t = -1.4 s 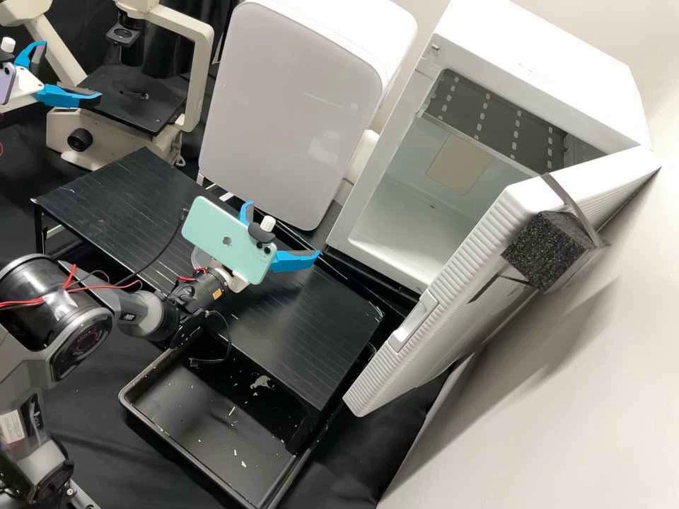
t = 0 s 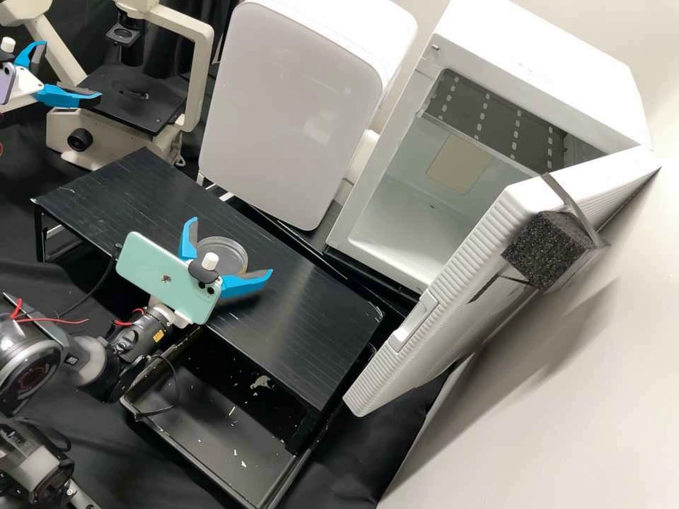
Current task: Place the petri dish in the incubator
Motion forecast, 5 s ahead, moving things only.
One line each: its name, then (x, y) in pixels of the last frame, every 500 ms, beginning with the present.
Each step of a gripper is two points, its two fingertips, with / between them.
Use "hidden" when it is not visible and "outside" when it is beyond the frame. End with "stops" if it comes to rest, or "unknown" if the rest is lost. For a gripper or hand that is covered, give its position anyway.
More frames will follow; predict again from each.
clear petri dish: (222, 260) (222, 260) (222, 260) (222, 260) (228, 262) (233, 264) (261, 263) (321, 256) (382, 248) (417, 245) (416, 248)
robot's right gripper: (268, 273)/(197, 223) (262, 282)/(193, 233) (262, 285)/(193, 239) (258, 278)/(204, 243) (259, 278)/(205, 242) (261, 279)/(207, 243) (297, 294)/(248, 252) (385, 297)/(340, 246) (438, 277)/(396, 227) (445, 264)/(404, 218) (444, 274)/(397, 222)

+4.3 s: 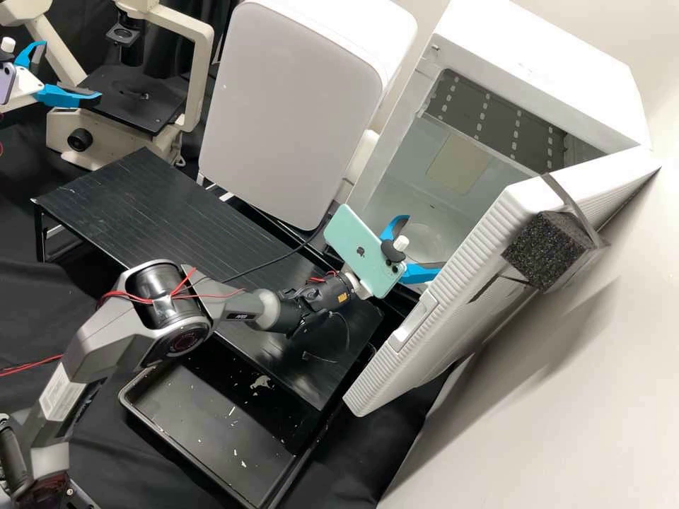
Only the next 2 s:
robot's right gripper: (446, 266)/(405, 219) (441, 268)/(402, 225) (446, 276)/(395, 221) (444, 277)/(394, 221) (439, 287)/(386, 229)

